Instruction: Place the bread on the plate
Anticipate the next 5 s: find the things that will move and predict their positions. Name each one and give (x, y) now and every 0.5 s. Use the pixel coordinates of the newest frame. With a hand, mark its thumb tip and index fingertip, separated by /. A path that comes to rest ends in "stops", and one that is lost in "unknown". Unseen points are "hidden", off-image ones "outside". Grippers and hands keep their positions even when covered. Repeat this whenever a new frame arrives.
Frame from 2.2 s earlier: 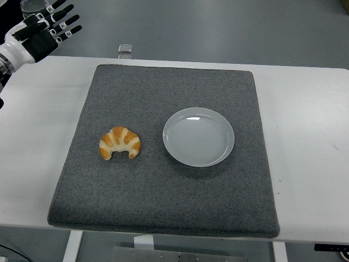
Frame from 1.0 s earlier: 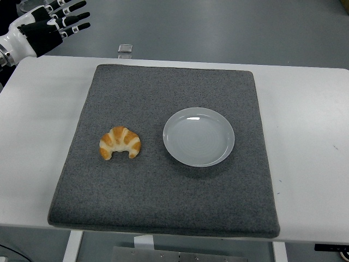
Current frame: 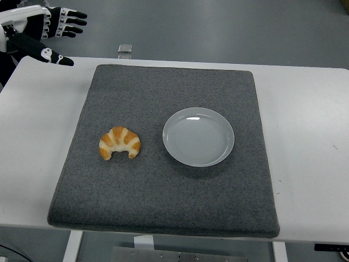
croissant bread: (120, 142) (120, 142) (120, 142) (120, 142) (120, 143) (120, 142) (121, 142) (121, 141) (122, 140) (118, 138) (110, 124)
white and black robot hand: (73, 63)/(86, 16) (82, 95)/(101, 47) (94, 125)/(119, 82) (107, 144)/(133, 105) (115, 153)/(140, 115) (118, 156)/(143, 119) (120, 155)/(145, 121) (123, 153)/(144, 126) (126, 150)/(142, 132) (124, 146)/(138, 135) (116, 133)/(130, 122)

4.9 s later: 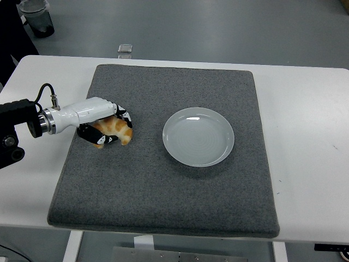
croissant bread: (112, 129) (106, 106) (122, 82) (148, 66) (180, 71) (193, 94) (196, 128) (194, 134) (193, 135) (192, 131) (191, 130)
white and black robot hand: (117, 138)/(131, 127) (111, 116)/(126, 104) (128, 92)/(144, 80) (153, 77)/(171, 65) (184, 83)/(203, 72) (196, 104)/(214, 96) (198, 135)/(215, 129) (196, 140)/(212, 134) (195, 141)/(211, 135) (190, 146)/(223, 120) (178, 122)/(205, 81)

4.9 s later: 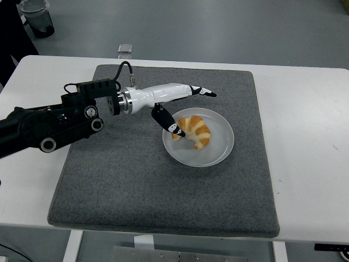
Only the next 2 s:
white and black robot hand: (185, 135)/(216, 96) (158, 86)/(174, 39) (120, 44)/(123, 5) (96, 32)/(94, 10) (82, 31)/(80, 17)

